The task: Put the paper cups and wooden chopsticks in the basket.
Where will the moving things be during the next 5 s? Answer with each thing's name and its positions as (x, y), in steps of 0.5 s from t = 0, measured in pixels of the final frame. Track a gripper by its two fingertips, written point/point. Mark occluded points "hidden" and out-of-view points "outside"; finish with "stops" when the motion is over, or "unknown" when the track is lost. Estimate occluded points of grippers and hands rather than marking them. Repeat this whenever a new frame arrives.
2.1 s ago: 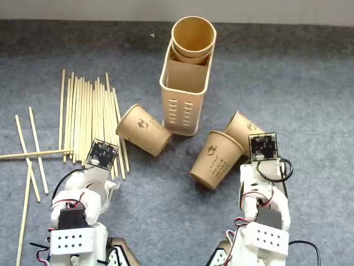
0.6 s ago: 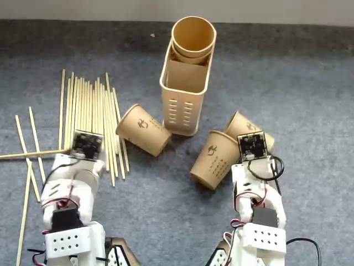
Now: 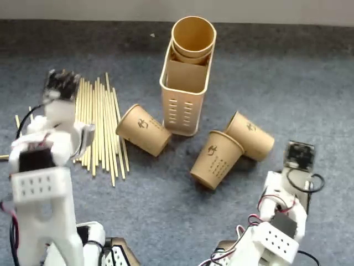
beige plastic basket: (185, 86) (185, 86) (185, 86) (189, 85) (194, 83) (197, 82) stops
brown paper cup: (143, 130) (143, 130) (144, 131) (140, 125) (137, 118) (128, 97) (97, 16) (200, 6) (206, 25) (191, 1) (194, 0)
stack of brown paper cups: (192, 45) (192, 45) (192, 45) (197, 45) (202, 44) (206, 43) stops
left gripper: (66, 115)/(81, 117) (106, 115)/(127, 119) (118, 117)/(134, 123) (121, 118)/(133, 123) (123, 119)/(132, 123) (119, 105)/(125, 108) (91, 29)/(96, 32) (185, 12)/(188, 18) (184, 33)/(185, 39) (166, 4)/(167, 11) (175, 3)/(176, 9)
right gripper: (288, 165)/(294, 166) (272, 166)/(278, 167) (270, 166)/(277, 166) (270, 166)/(277, 166) (270, 166)/(277, 166) (270, 166)/(276, 166) (265, 165)/(272, 165) stops

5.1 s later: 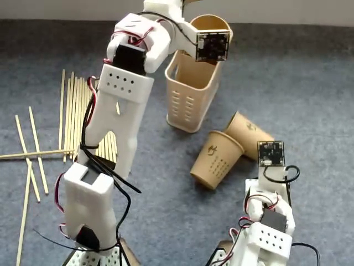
brown paper cup: (195, 0) (192, 0) (168, 8) (144, 17) (120, 25) (187, 19) (193, 15) (184, 15) (185, 21) (202, 24) (207, 38)
left gripper: (177, 2)/(178, 9) (174, 3)/(175, 10) (153, 15)/(155, 21) (131, 27)/(134, 32) (110, 39)/(114, 43) (164, 28)/(165, 35) (170, 20)/(170, 27) (163, 17)/(163, 24) (165, 18)/(165, 28) (172, 12)/(176, 33) (149, 12)/(168, 40)

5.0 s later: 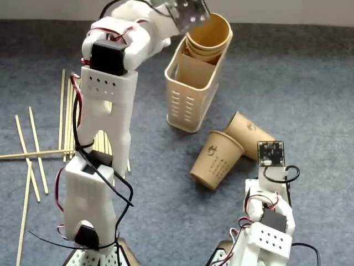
beige plastic basket: (196, 82) (196, 82) (196, 82) (195, 82) (185, 88) (172, 104) (165, 107) (158, 105) (154, 103) (150, 102) (147, 100)
brown paper cup: (207, 38) (207, 38) (207, 38) (205, 38) (190, 42) (186, 67) (180, 71) (175, 59) (164, 63) (155, 63) (150, 62)
stack of brown paper cups: (206, 43) (206, 43) (206, 43) (204, 44) (190, 49) (184, 73) (178, 77) (173, 68) (163, 70) (155, 70) (150, 68)
left gripper: (149, 12)/(168, 40) (153, 44)/(177, 58) (156, 70)/(184, 73) (157, 79)/(178, 82) (160, 86)/(169, 88) (152, 100)/(159, 102) (142, 92)/(162, 94) (127, 66)/(160, 66) (110, 60)/(143, 55) (111, 68)/(142, 65) (114, 72)/(145, 70)

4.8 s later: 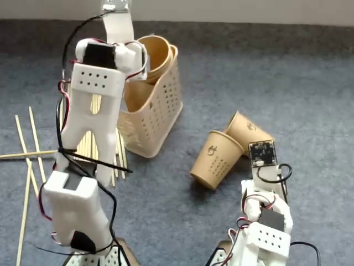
beige plastic basket: (148, 101) (146, 100) (147, 101) (148, 102) (148, 102) (150, 103) (169, 100) (168, 98) (165, 98) stops
brown paper cup: (150, 63) (151, 62) (155, 64) (159, 66) (159, 67) (162, 68) (181, 63) (175, 61) (170, 62) stops
stack of brown paper cups: (150, 69) (151, 68) (155, 70) (159, 72) (159, 73) (162, 74) (180, 69) (174, 67) (170, 67) stops
left gripper: (115, 75)/(145, 74) (109, 74)/(139, 73) (95, 80)/(123, 85) (82, 86)/(107, 97) (103, 91)/(125, 101) (116, 102)/(128, 106) (145, 102)/(152, 104) (138, 95)/(163, 97) (92, 65)/(136, 59) (34, 84)/(73, 73) (63, 141)/(90, 146)
right gripper: (260, 165)/(266, 164) (260, 165)/(266, 164) (260, 165)/(266, 164) (260, 165)/(266, 164) (260, 165)/(266, 164) (260, 165)/(266, 164) (260, 165)/(266, 164) (260, 165)/(266, 164) (261, 163)/(268, 162) (266, 145)/(273, 145) (254, 116)/(261, 115)

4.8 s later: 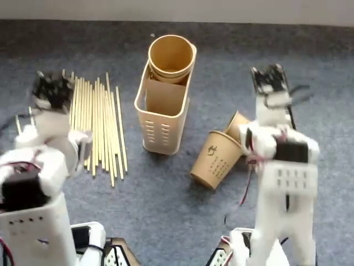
brown paper cup: (248, 136) (248, 136) (249, 137) (249, 137) (249, 137) (263, 140) (275, 148) (278, 150) (278, 150) (278, 150) (275, 148)
left gripper: (58, 127)/(87, 133) (72, 162)/(93, 165) (73, 163)/(93, 166) (74, 165)/(94, 168) stops
right gripper: (264, 115)/(271, 114) (238, 117)/(246, 116) (262, 125)/(269, 125) (282, 136)/(290, 136) (268, 136)/(276, 136) (283, 154)/(291, 155) (312, 158)/(320, 160) (305, 134)/(316, 137) (297, 134)/(309, 137) (292, 141)/(305, 144) (286, 145)/(297, 147)

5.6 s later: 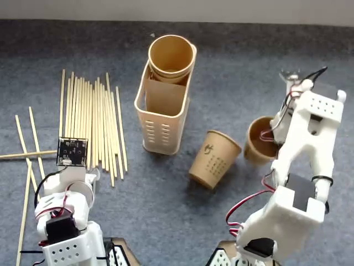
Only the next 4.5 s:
brown paper cup: (266, 141) (224, 70) (176, 67) (174, 62) (171, 56) stops
left gripper: (75, 165)/(96, 168) (84, 165)/(104, 172) (84, 165)/(104, 172) (84, 165)/(104, 172) (84, 166)/(104, 173) (84, 166)/(105, 173) (87, 166)/(107, 173) (87, 164)/(106, 169) stops
right gripper: (278, 142)/(284, 142) (243, 72)/(249, 72) (196, 68)/(202, 66) (195, 61)/(228, 50) (193, 54)/(254, 35) (236, 68)/(283, 59) (263, 116)/(288, 117) (252, 156)/(271, 156) (245, 162)/(266, 162) (238, 155)/(262, 154)

